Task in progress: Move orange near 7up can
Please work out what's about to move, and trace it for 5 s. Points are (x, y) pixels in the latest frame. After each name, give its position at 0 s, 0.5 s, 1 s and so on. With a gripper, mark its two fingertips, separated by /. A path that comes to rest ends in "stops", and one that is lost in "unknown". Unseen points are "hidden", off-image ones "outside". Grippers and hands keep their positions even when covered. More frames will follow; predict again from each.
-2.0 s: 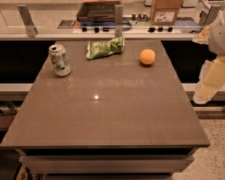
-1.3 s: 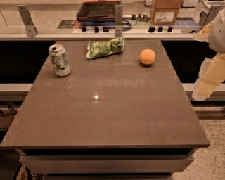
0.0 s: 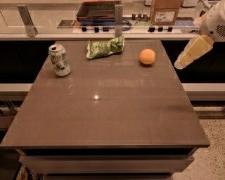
orange: (147, 57) (147, 57) (147, 57) (147, 57) (147, 57) (147, 57) (147, 57) (147, 57) (147, 57) (144, 58) (142, 58)
robot gripper with yellow fingers: (178, 66)/(194, 23) (169, 60)/(188, 22) (163, 57)/(184, 24) (157, 59)/(177, 29) (150, 62)/(169, 34) (144, 64)/(163, 38) (139, 66)/(157, 41) (135, 67)/(151, 45) (135, 66)/(146, 48) (136, 64)/(143, 52) (136, 63)/(141, 53)

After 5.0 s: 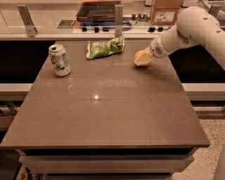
orange: (142, 58) (141, 57) (137, 54) (134, 52) (130, 51) (125, 52) (120, 53) (110, 55) (99, 59) (92, 63) (86, 68)
robot gripper with yellow fingers: (136, 63)/(141, 53) (134, 62)/(139, 52) (131, 59)/(135, 49) (128, 57)/(132, 46) (123, 57)/(128, 46) (118, 57)/(123, 46) (113, 58)/(118, 47) (103, 61)/(107, 50) (92, 65)/(96, 53) (86, 69)/(90, 57) (80, 73)/(83, 61)

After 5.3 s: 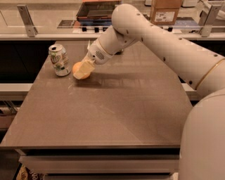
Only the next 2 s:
orange: (82, 71) (80, 72) (79, 72) (78, 73) (78, 76)
robot gripper with yellow fingers: (76, 76)/(79, 64) (75, 78)/(77, 65) (74, 79)/(77, 65) (73, 81)/(77, 65) (72, 86)/(78, 62)

